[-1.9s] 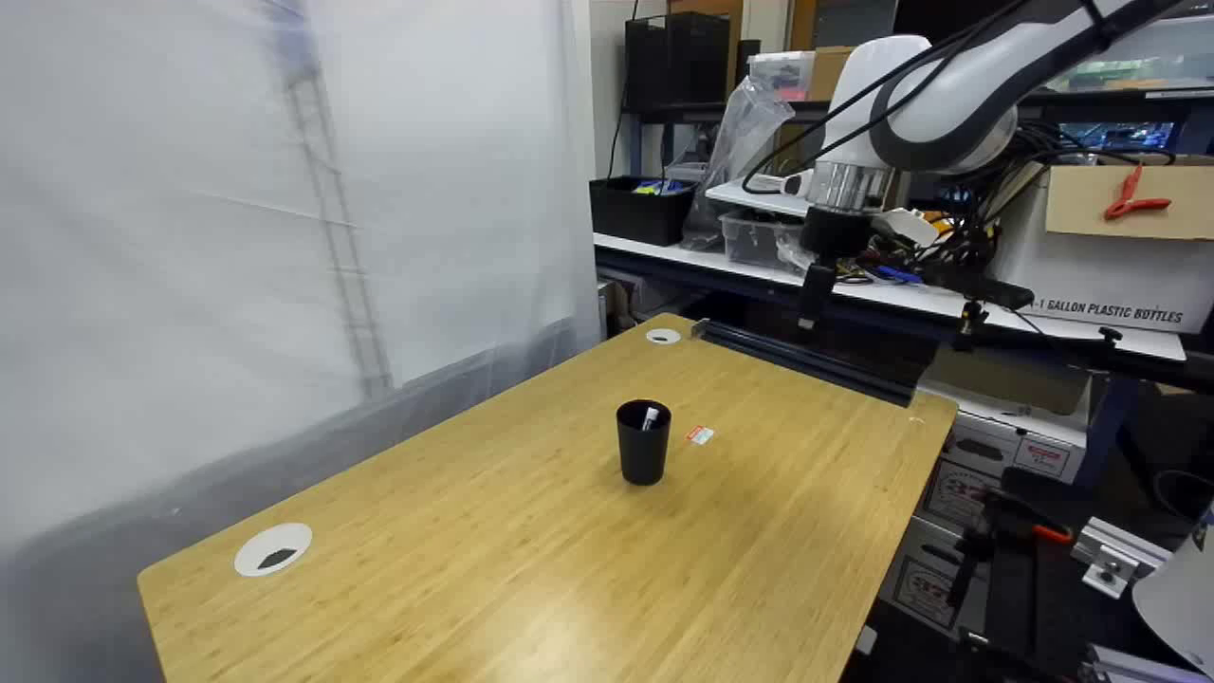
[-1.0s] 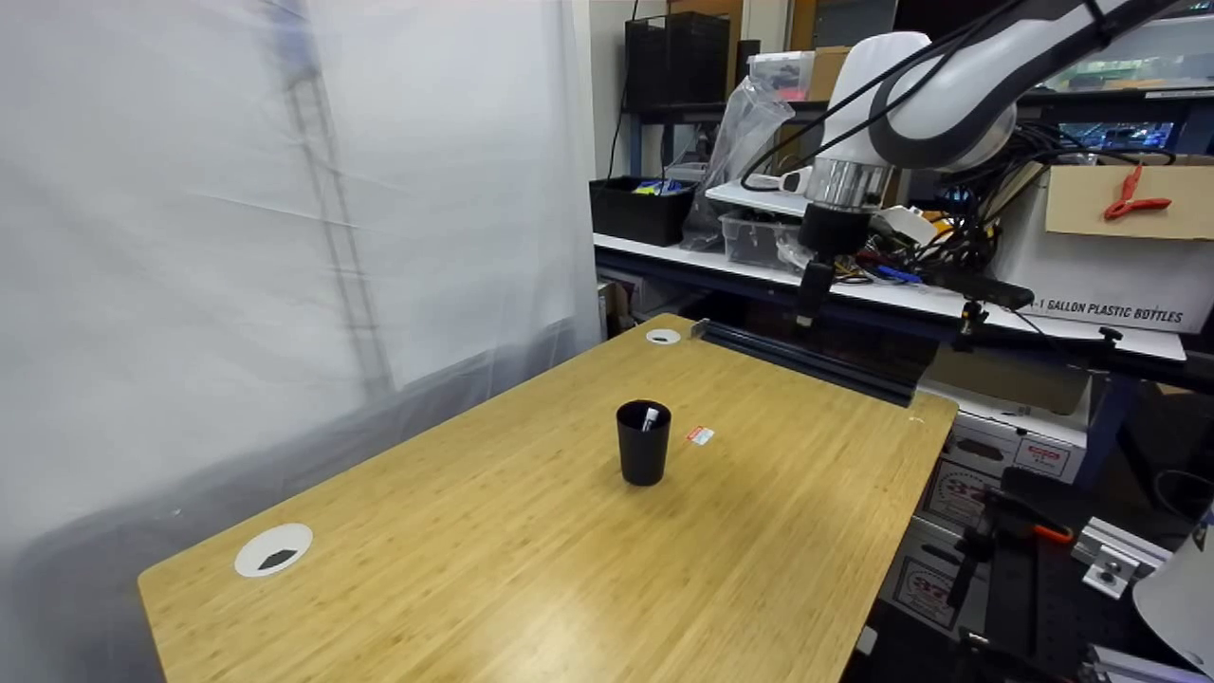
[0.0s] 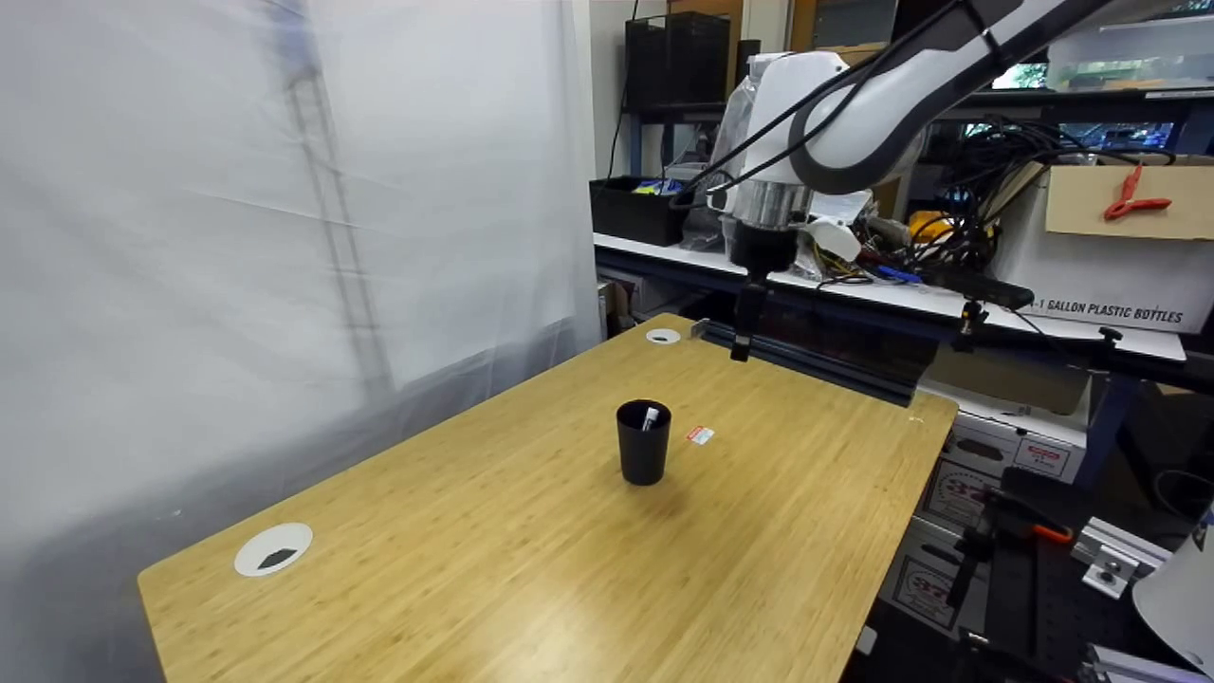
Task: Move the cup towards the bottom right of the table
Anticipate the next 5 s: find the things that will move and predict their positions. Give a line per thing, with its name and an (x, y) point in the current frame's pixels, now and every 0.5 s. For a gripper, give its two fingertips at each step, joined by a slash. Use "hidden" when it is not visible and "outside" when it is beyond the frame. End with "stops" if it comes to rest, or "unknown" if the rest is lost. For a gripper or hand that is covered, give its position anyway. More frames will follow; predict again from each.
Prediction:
gripper: (743, 334)/(739, 357) (708, 340)/(703, 365) (650, 336)/(640, 361) (636, 369)/(615, 392) (634, 385)/(609, 408) (643, 404)/(615, 428) (646, 410)/(617, 434) (648, 423)/(620, 449) (643, 436)/(626, 451) (636, 443)/(634, 445) (633, 438)/(632, 440)

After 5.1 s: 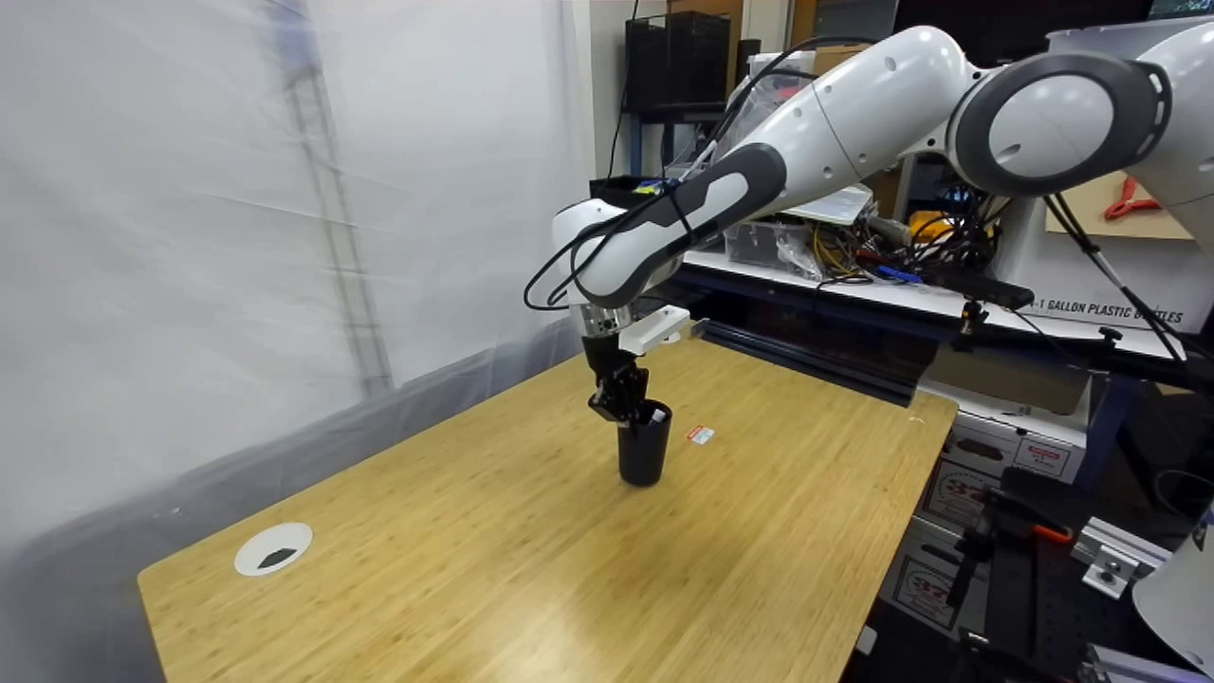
black cup: (643, 442) (636, 395) (653, 350) (692, 338) (738, 348) (784, 358) (804, 372) (807, 382) (812, 389) (805, 403) (808, 410)
gripper: (632, 436)/(631, 438) (619, 393)/(618, 394) (632, 332)/(631, 334) (694, 315)/(692, 316) (745, 321)/(743, 322) (778, 344)/(777, 345) (795, 358)/(793, 359) (797, 368)/(796, 369) (802, 376)/(800, 377) (794, 391)/(792, 392) (799, 398)/(797, 399)

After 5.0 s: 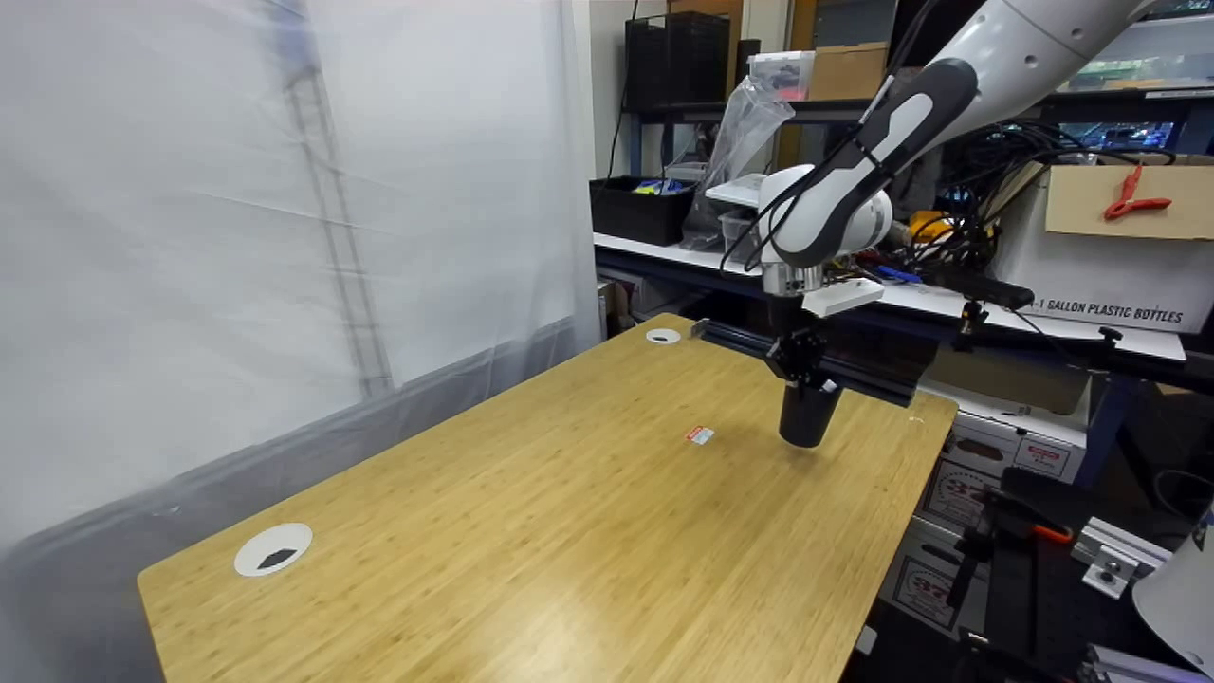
gripper: (799, 398)/(797, 399) (802, 406)/(801, 407) (804, 412)/(803, 413) (805, 414)/(803, 414) (805, 418)/(803, 419) (811, 411)/(792, 421) (807, 388)/(774, 404) (801, 364)/(766, 381) (749, 339)/(716, 357) (733, 344)/(701, 364) (731, 346)/(700, 366)

